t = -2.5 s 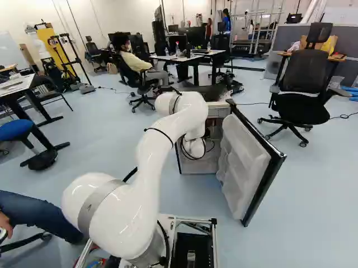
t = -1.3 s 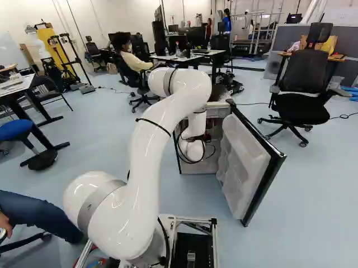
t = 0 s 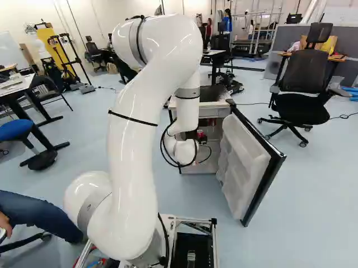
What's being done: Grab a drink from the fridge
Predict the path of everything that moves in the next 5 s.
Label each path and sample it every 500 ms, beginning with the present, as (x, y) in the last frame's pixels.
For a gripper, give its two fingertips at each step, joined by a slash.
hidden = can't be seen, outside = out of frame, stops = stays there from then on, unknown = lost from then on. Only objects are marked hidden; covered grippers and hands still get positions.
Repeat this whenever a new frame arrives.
red soda can: (200, 137) (199, 134) (198, 130) (197, 125) (197, 119) (198, 117) (199, 115) (200, 111) (200, 104) (198, 97) (195, 93)
black robot gripper with orange fingertips: (196, 140)/(205, 138) (195, 136)/(204, 135) (194, 132)/(204, 130) (194, 127)/(203, 126) (194, 121)/(204, 118) (195, 119)/(204, 116) (196, 116)/(205, 114) (196, 113)/(206, 110) (196, 106)/(206, 104) (195, 100)/(204, 97) (191, 95)/(201, 93)

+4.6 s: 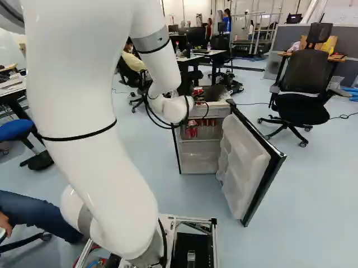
red soda can: (198, 96) (195, 93) (192, 93) (190, 93) (190, 94) (190, 94) (190, 94) (190, 94) (190, 94) (190, 94) hidden
black robot gripper with orange fingertips: (194, 98)/(204, 95) (191, 95)/(200, 93) (187, 95)/(197, 93) (186, 95)/(195, 93) (185, 95)/(195, 93) (184, 95)/(196, 93) (180, 94)/(199, 93) (176, 96)/(196, 96) (173, 98)/(193, 100) (180, 97)/(201, 101) (192, 96)/(213, 100)

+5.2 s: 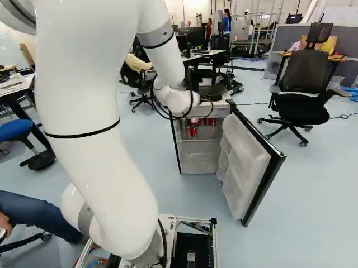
black robot gripper with orange fingertips: (197, 95)/(218, 100) (211, 94)/(228, 101) (222, 93)/(236, 104) (229, 96)/(243, 107) (237, 99)/(250, 111) (245, 102)/(258, 114) (252, 105)/(266, 117) (259, 109)/(273, 120) (266, 112)/(278, 124) (273, 115)/(284, 127) (279, 119)/(285, 132)

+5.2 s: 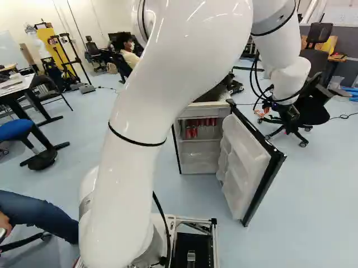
black mini fridge door with white lining: (247, 163) (247, 163) (247, 163) (247, 163) (246, 163) (241, 164) (227, 163) (217, 161) (212, 159) (208, 157) (205, 155)
black robot gripper with orange fingertips: (282, 121)/(285, 133) (283, 126)/(284, 140) (282, 127)/(281, 143) (281, 129)/(280, 145) (276, 131)/(275, 147) (267, 132)/(267, 148) (257, 133)/(258, 149) (245, 133)/(250, 151) (231, 135)/(242, 154) (218, 136)/(234, 157) (210, 146)/(234, 165)

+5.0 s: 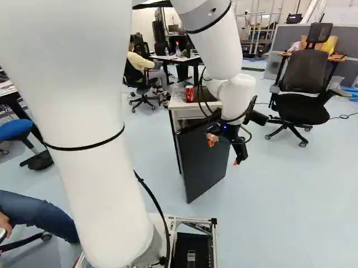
black robot gripper with orange fingertips: (210, 146)/(234, 165) (206, 154)/(237, 165) (205, 155)/(237, 154) (207, 147)/(235, 138) (209, 145)/(232, 131) (209, 146)/(230, 131) (208, 144)/(227, 129) (206, 143)/(225, 127) (204, 141)/(222, 126) (202, 140)/(220, 124) (199, 138)/(217, 122)

